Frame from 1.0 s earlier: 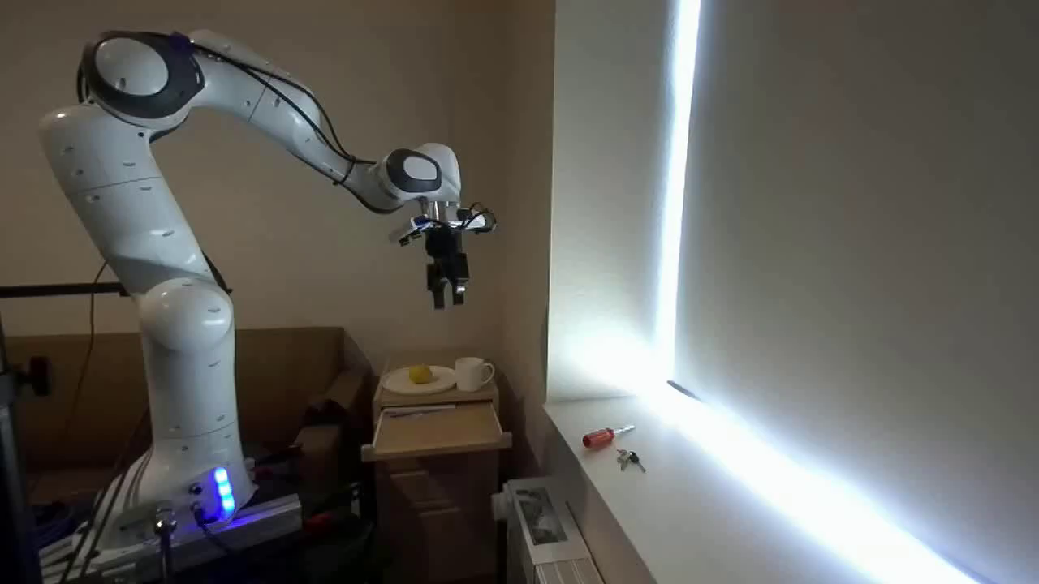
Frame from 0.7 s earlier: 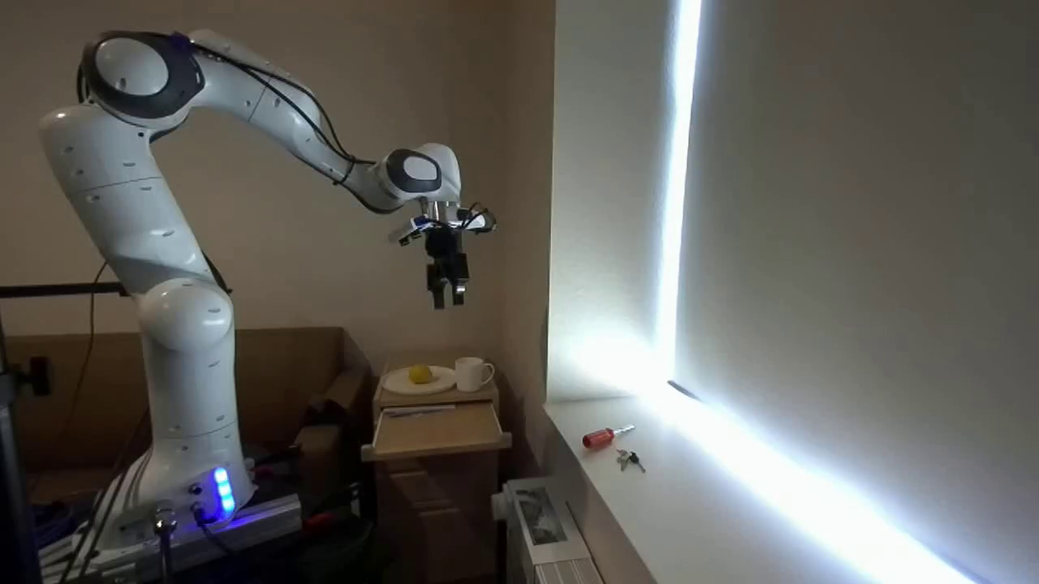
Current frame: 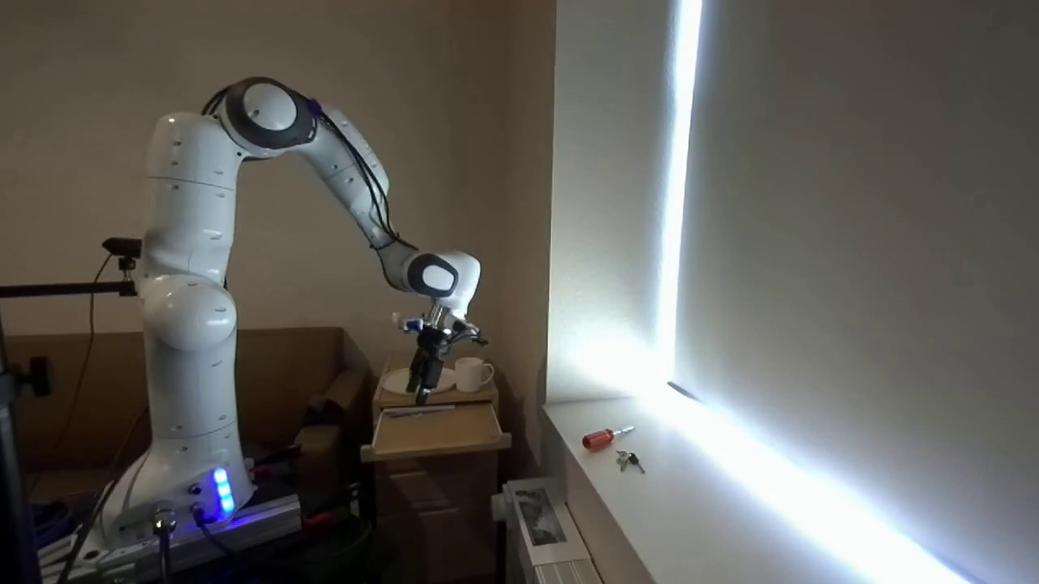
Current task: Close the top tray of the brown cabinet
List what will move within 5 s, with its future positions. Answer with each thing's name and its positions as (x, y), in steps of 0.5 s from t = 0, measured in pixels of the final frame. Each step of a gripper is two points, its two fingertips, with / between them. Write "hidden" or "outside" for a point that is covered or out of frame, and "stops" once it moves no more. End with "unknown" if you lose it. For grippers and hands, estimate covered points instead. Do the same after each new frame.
robot gripper: (419, 404)/(411, 391) (399, 456)/(401, 446) (401, 457)/(406, 448) (403, 469)/(417, 457) (407, 464)/(420, 454) (412, 454)/(422, 445) (417, 444)/(423, 435) (418, 426)/(421, 419) (414, 432)/(417, 424) (411, 440)/(414, 432) (408, 441)/(411, 432)

